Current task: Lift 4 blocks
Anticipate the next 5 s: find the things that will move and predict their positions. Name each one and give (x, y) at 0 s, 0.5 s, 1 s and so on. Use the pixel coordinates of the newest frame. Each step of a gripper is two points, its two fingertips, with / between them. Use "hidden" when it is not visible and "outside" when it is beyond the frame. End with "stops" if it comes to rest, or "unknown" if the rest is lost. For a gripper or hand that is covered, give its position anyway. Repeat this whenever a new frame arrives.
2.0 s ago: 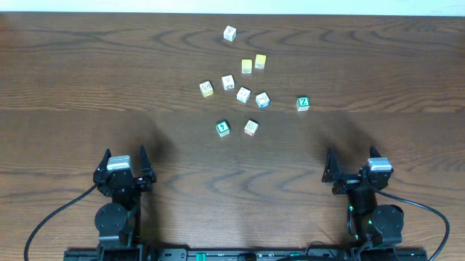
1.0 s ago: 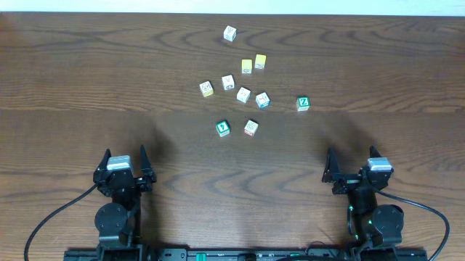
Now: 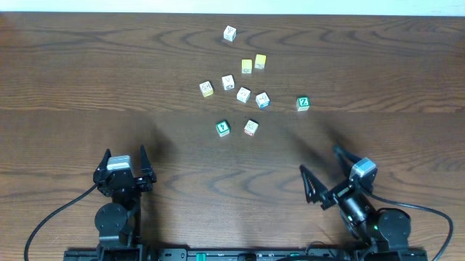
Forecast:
robot's right gripper: (302, 168)/(331, 148) (294, 183)/(317, 157) (296, 122)/(324, 114) (314, 71)/(351, 71) (301, 94)/(335, 90) (297, 82)/(331, 77) (289, 91)/(317, 87) (294, 101)/(314, 99) (296, 105)/(312, 104) (298, 101)/(308, 101) (298, 104)/(305, 104)

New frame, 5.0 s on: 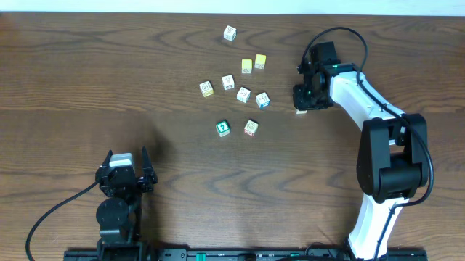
green Z block: (302, 107) (305, 99) hidden hidden hidden hidden hidden (288, 157) stops
robot's right gripper: (298, 104)/(305, 104) (304, 94)/(311, 94) (285, 141)/(292, 140) (288, 156)/(295, 157) (286, 158)/(293, 158) (279, 158)/(296, 159) (273, 152)/(298, 151) (257, 129)/(283, 119) (246, 139)/(268, 125) (247, 140)/(263, 125) (244, 137)/(257, 122)

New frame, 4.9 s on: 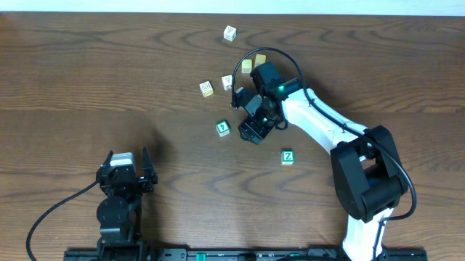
green Z block: (288, 157) (288, 157) (288, 157) (288, 157) (288, 157) (288, 157) (288, 157) (288, 157) (284, 157) (278, 157) (272, 157)
robot's right gripper: (243, 137)/(257, 122) (246, 133)/(256, 122) (246, 132)/(255, 121) (247, 131)/(254, 124) (249, 121)/(255, 116) (261, 106)/(269, 102) (310, 103)/(321, 102) (305, 152)/(314, 153) (295, 157)/(303, 158) (290, 156)/(298, 157) (285, 157)/(295, 158)

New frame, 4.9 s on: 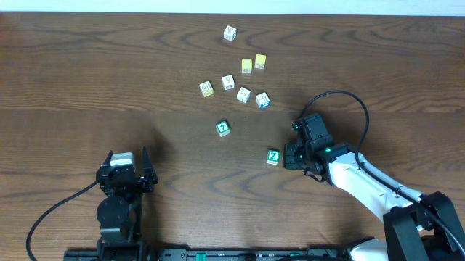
robot's right gripper: (285, 156)/(295, 157) (283, 157)/(297, 158) (283, 150)/(299, 151) (279, 137)/(299, 135) (261, 107)/(281, 100) (256, 101)/(271, 93) (258, 103)/(271, 95) (256, 102)/(270, 94) (257, 101)/(266, 96) (256, 85)/(263, 82) (309, 74)/(318, 73)

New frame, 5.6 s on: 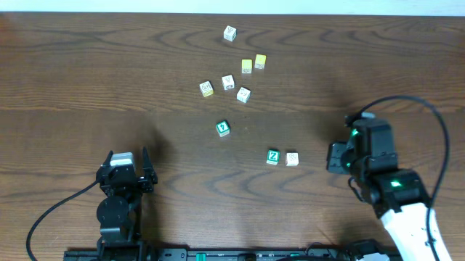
robot's left gripper: (115, 144)/(146, 143) (115, 144)/(146, 143) (115, 144)/(146, 143) (115, 144)/(146, 143) (115, 144)/(146, 143) (117, 143)/(148, 142) (135, 125)/(165, 130) (185, 67)/(211, 78) (231, 79)/(254, 93) (228, 94)/(250, 103) (228, 110)/(250, 109)
robot's right gripper: (332, 146)/(341, 148) (301, 151)/(309, 152) (296, 155)/(303, 156) (298, 156)/(310, 158) (295, 148)/(311, 150) (290, 113)/(314, 113) (308, 109)/(331, 109) (316, 111)/(341, 113) (323, 113)/(346, 115) (322, 115)/(344, 117) (322, 114)/(342, 116)

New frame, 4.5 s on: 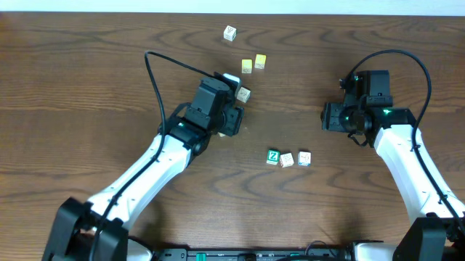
robot's left gripper: (228, 94)/(250, 103) (228, 110)/(250, 109) (220, 118)/(241, 113) (220, 118)/(240, 111) (221, 123)/(240, 116) (223, 124)/(234, 121) (221, 124)/(236, 122) (224, 124)/(233, 123) (229, 118)/(238, 117) (254, 137)/(264, 138) (262, 142)/(271, 143)

